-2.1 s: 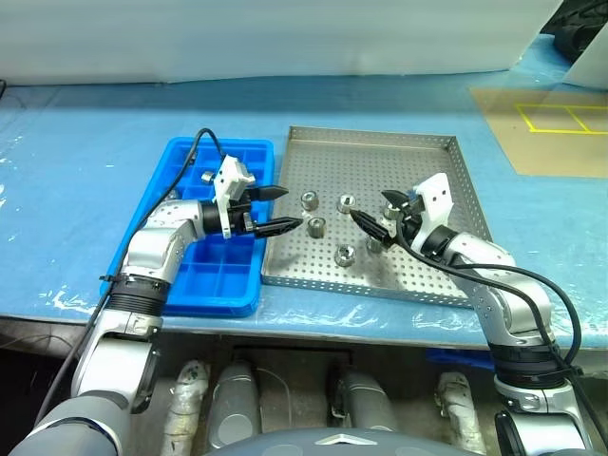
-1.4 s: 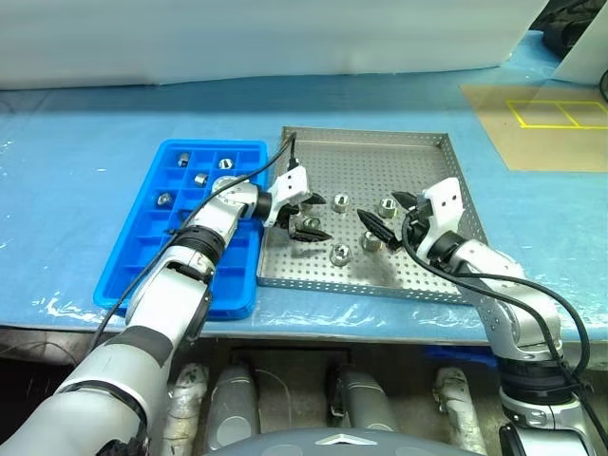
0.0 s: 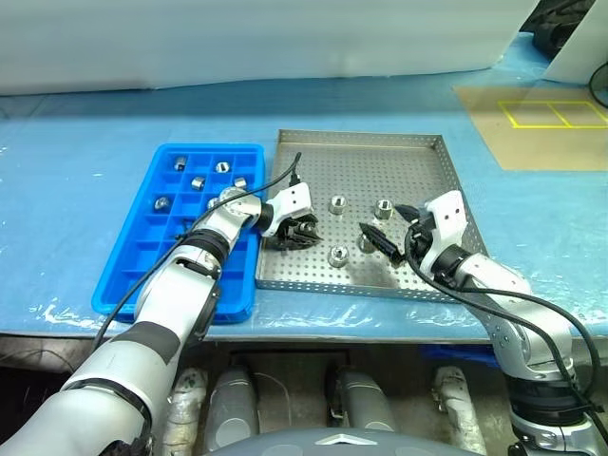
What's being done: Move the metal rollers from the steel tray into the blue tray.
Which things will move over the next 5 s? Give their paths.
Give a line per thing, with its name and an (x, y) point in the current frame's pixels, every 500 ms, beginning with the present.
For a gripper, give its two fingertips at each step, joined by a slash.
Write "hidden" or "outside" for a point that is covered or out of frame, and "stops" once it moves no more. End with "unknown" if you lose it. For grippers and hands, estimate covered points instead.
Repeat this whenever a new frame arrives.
metal roller: (308, 229) (307, 216) (265, 181) (202, 208) (136, 227) (135, 229) (161, 226) (173, 226) (180, 231) hidden hidden
metal roller: (338, 256) (337, 256) (345, 258) (348, 259) (360, 262) (370, 265) (369, 263) (367, 261) (367, 260) (359, 259) (342, 256)
metal roller: (368, 242) (369, 241) hidden hidden (388, 250) hidden hidden hidden hidden (383, 247) (371, 243)
metal roller: (337, 204) (337, 204) (346, 205) (350, 206) (360, 206) hidden hidden hidden hidden (355, 205) (342, 204)
metal roller: (384, 209) (384, 209) hidden (390, 209) hidden (428, 224) (427, 223) (424, 221) hidden (404, 213) (390, 209)
left gripper: (318, 220)/(322, 238) (319, 207)/(324, 226) (278, 171)/(282, 192) (212, 194)/(221, 213) (142, 211)/(159, 228) (140, 213)/(158, 228) (165, 212)/(180, 227) (173, 210)/(190, 226) (190, 193)/(211, 215) (256, 175)/(272, 203) (321, 198)/(327, 229)
right gripper: (394, 206)/(359, 223) (370, 222)/(341, 250) (344, 208)/(319, 237) (294, 196)/(279, 230) (256, 200)/(249, 239) (236, 199)/(232, 241) (247, 199)/(242, 240) (252, 199)/(245, 238) (261, 197)/(252, 235) (307, 192)/(289, 224) (363, 195)/(334, 220)

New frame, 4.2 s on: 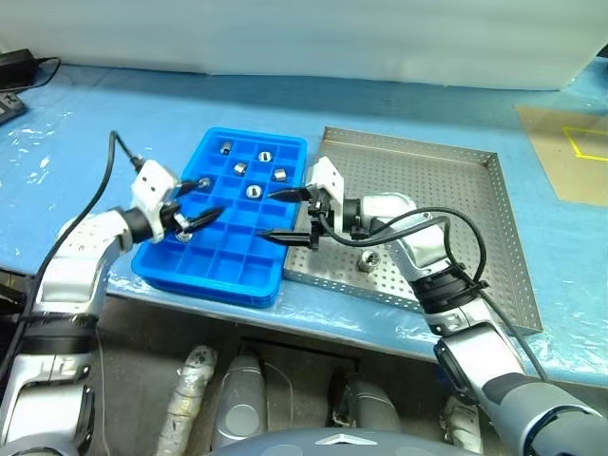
metal roller: (183, 234) hidden (132, 263) (128, 268) (126, 271) (125, 272) (124, 274) (137, 263) (155, 250) (168, 242) (165, 243)
metal roller: (368, 260) (352, 257) (334, 254) (329, 255) (328, 256) (327, 256) (325, 244) (261, 201) (207, 186) (190, 204) (201, 210)
metal roller: hidden (383, 247) (363, 241) (358, 239) (357, 239) (355, 238) (354, 238) hidden hidden hidden hidden
metal roller: hidden (318, 201) (297, 201) (291, 202) (289, 203) (288, 203) (289, 202) (299, 202) (315, 201) (329, 201) (327, 200)
metal roller: hidden (355, 205) (333, 203) (327, 203) (325, 204) (323, 203) (323, 202) (335, 204) (342, 204) hidden hidden
metal roller: hidden (404, 213) (380, 207) (372, 206) (370, 206) (368, 205) (369, 205) hidden hidden (415, 216) (412, 215)
left gripper: (202, 182)/(224, 208) (292, 170)/(304, 199) (341, 217)/(343, 249) (348, 237)/(345, 271) (348, 249)/(346, 281) (349, 252)/(348, 275) (345, 239)/(346, 259) (278, 190)/(285, 209) (223, 170)/(233, 188) (204, 189)/(214, 204) (212, 192)/(224, 209)
right gripper: (267, 196)/(256, 234) (334, 189)/(311, 218) (382, 199)/(349, 222) (403, 208)/(366, 226) (403, 225)/(367, 248) (395, 244)/(363, 268) (392, 240)/(360, 266) (355, 220)/(329, 248) (322, 209)/(302, 240) (307, 212)/(291, 243) (312, 211)/(296, 242)

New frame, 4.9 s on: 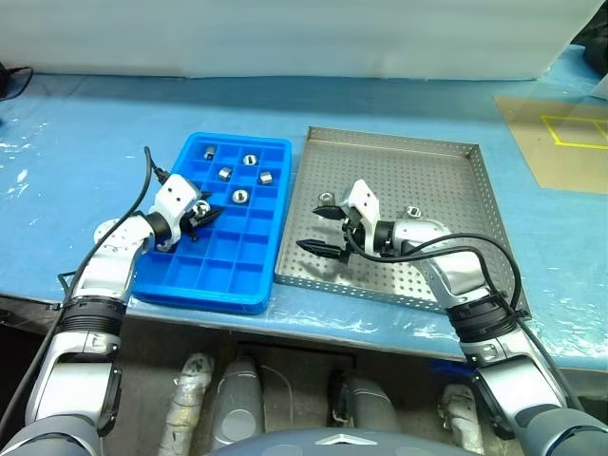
metal roller: (165, 243) (165, 243) (163, 244) (145, 256) (128, 267) (117, 277) (116, 279) (114, 281) (112, 282) (110, 283) (125, 273)
metal roller: (200, 209) (202, 216) (201, 221) (185, 228) (169, 235) (158, 242) (156, 244) (155, 245) (152, 246) (151, 247) (165, 240)
metal roller: hidden hidden hidden hidden (355, 238) (351, 236) (349, 236) (347, 236) (346, 235) (335, 218) (289, 191)
metal roller: (327, 200) (327, 200) (329, 200) hidden hidden hidden (281, 201) (279, 202) (277, 202) (275, 202) hidden
metal roller: (412, 215) (412, 215) (411, 215) (392, 210) (374, 205) (364, 203) (362, 202) (360, 202) stops
left gripper: (212, 194)/(222, 209) (211, 186)/(230, 210) (232, 177)/(255, 207) (297, 185)/(313, 219) (363, 192)/(372, 231) (372, 205)/(383, 243) (363, 212)/(374, 249) (357, 219)/(365, 253) (356, 224)/(365, 251) (346, 209)/(354, 229) (302, 179)/(311, 197)
right gripper: (312, 211)/(295, 242) (314, 211)/(297, 242) (325, 212)/(305, 242) (369, 213)/(341, 238) (412, 214)/(376, 235) (431, 226)/(391, 243) (427, 234)/(388, 253) (424, 231)/(385, 251) (423, 229)/(384, 248) (413, 223)/(377, 243) (375, 207)/(345, 232)

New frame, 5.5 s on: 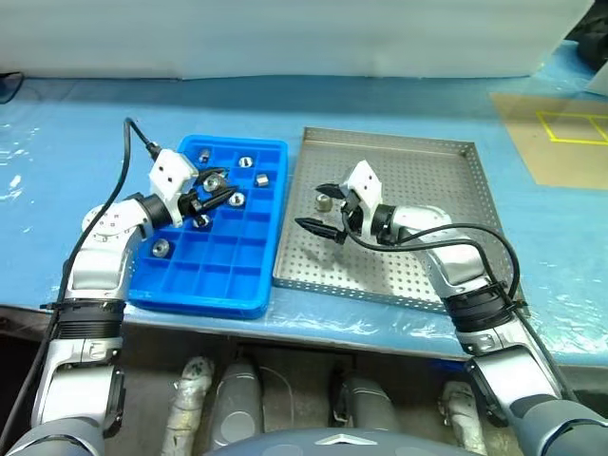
metal roller: (215, 183) (204, 217) (208, 232) (191, 233) (166, 238) (173, 253) (179, 267) (184, 277) (183, 275) stops
left gripper: (228, 170)/(237, 188) (214, 204)/(227, 220) (217, 220)/(231, 236) (201, 220)/(214, 238) (179, 224)/(192, 241) (180, 221)/(197, 241) (181, 218)/(201, 241) (194, 189)/(213, 216) (228, 176)/(247, 202) (252, 171)/(270, 196) (257, 179)/(273, 203)
right gripper: (314, 188)/(295, 219) (307, 193)/(289, 225) (310, 194)/(291, 225) (310, 194)/(292, 225) (304, 197)/(287, 229) (304, 197)/(287, 229) (305, 197)/(288, 230) (309, 197)/(292, 228) (321, 189)/(297, 212) (326, 187)/(299, 204) (321, 193)/(298, 206)

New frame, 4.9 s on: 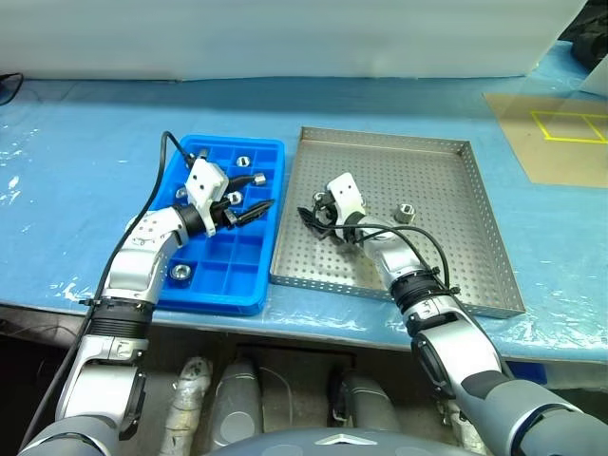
metal roller: hidden hidden (160, 245) (160, 244) (162, 243) (158, 245) (153, 247) (154, 246) (154, 246) (160, 243) (171, 237)
metal roller: (320, 200) (314, 200) (286, 184) (253, 198) (256, 218) (253, 224) (249, 226) (251, 226) (250, 226) (253, 226) hidden
metal roller: hidden (360, 203) hidden (360, 203) (361, 203) (358, 203) (355, 203) (352, 204) (322, 199) (259, 210) (215, 241)
metal roller: (405, 213) (403, 213) (407, 213) (406, 214) (406, 214) (403, 213) (398, 213) hidden (400, 211) hidden (417, 219)
left gripper: (259, 177)/(275, 200) (249, 187)/(266, 213) (191, 171)/(212, 196) (178, 176)/(201, 200) (185, 178)/(209, 203) (205, 177)/(227, 203) (228, 178)/(247, 203) (213, 176)/(232, 202) (187, 179)/(206, 205) (174, 203)/(194, 228) (156, 219)/(180, 245)
right gripper: (321, 194)/(297, 208) (321, 191)/(300, 199) (291, 173)/(270, 187) (256, 186)/(240, 205) (261, 197)/(246, 220) (307, 179)/(284, 200) (363, 177)/(336, 188) (358, 195)/(333, 205) (326, 190)/(309, 201) (259, 198)/(247, 218) (215, 228)/(204, 252)

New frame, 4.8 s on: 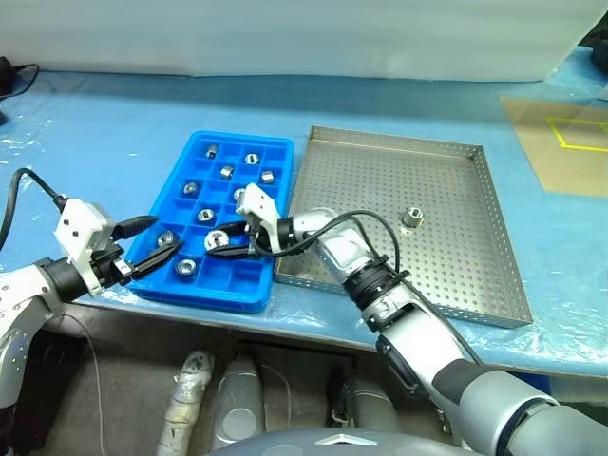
metal roller: (167, 239) (175, 235) (171, 237) hidden (129, 261) (130, 261) hidden hidden (134, 259) stops
metal roller: (217, 241) (217, 241) (228, 246) (222, 247) (199, 254) stops
metal roller: (412, 218) (421, 221) (417, 219) hidden (376, 206) (387, 213) (393, 210) (407, 200) (412, 197) stops
left gripper: (159, 219)/(182, 243) (158, 217)/(182, 244) (188, 202)/(210, 228) (238, 195)/(255, 221) (286, 195)/(298, 221) (292, 196)/(302, 222) (288, 195)/(299, 222) (291, 196)/(302, 222) (292, 198)/(305, 225) stops
right gripper: (216, 228)/(205, 253) (217, 224)/(205, 249) (247, 198)/(231, 225) (334, 155)/(311, 169) (382, 183)/(355, 189) (393, 199)/(369, 207) (388, 197)/(361, 203) (419, 153)/(391, 159) (417, 168)/(397, 173) (415, 179)/(398, 188) (414, 181)/(399, 192)

